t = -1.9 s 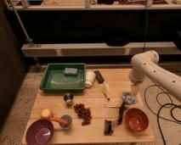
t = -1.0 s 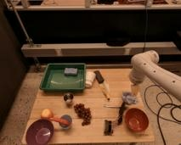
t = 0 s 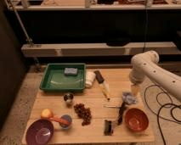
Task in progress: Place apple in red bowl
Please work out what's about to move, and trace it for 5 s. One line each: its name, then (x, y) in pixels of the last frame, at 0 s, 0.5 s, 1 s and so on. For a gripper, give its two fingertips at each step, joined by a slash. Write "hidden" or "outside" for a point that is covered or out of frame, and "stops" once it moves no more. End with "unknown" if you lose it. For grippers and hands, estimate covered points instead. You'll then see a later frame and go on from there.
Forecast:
robot's right gripper: (131, 94)/(127, 77) (128, 98)/(118, 82) (119, 116)/(101, 101) (117, 120)/(98, 107) (116, 118)/(97, 105) (101, 111)/(80, 100) (77, 110)/(52, 104) (66, 111)/(39, 108) (65, 111)/(39, 108) (53, 108)/(25, 108) (52, 112)/(26, 115)

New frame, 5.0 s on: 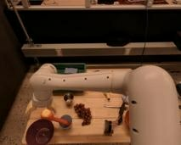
red-yellow apple: (47, 114) (47, 114) (47, 114) (47, 114) (47, 114) (47, 114) (46, 114) (44, 114) (48, 94) (50, 87) (55, 85)
robot's right gripper: (52, 112)/(26, 115) (54, 112)/(29, 115) (48, 112)/(24, 118) (50, 111)/(27, 116) (52, 111)/(30, 115) (54, 112)/(33, 117) (52, 115)/(37, 119) (44, 116)/(40, 117) (42, 97)/(41, 97) (45, 88)/(44, 88) (48, 87)/(46, 86)

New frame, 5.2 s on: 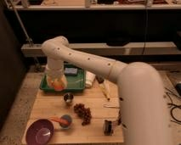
red-yellow apple: (58, 85) (77, 88) (102, 106) (117, 125) (119, 127) (125, 131) (132, 128) (132, 120) (133, 122) stops
robot's right gripper: (53, 86)/(51, 86) (73, 88)/(72, 88) (96, 103)/(94, 102) (111, 120)/(110, 118) (111, 120)/(110, 119) (120, 127)/(119, 125) (126, 125)/(125, 124) (127, 114)/(127, 112) (129, 117)/(128, 116) (130, 118)/(130, 116) (131, 117)/(131, 116)

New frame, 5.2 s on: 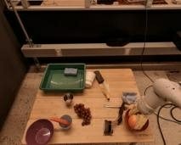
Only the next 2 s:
red-yellow apple: (134, 121) (136, 120) (137, 119) (136, 117) (135, 115)
robot's right gripper: (130, 116)/(130, 115) (130, 115)/(129, 113) (133, 119)/(130, 109) (136, 121)/(128, 104) (136, 122)/(128, 104)

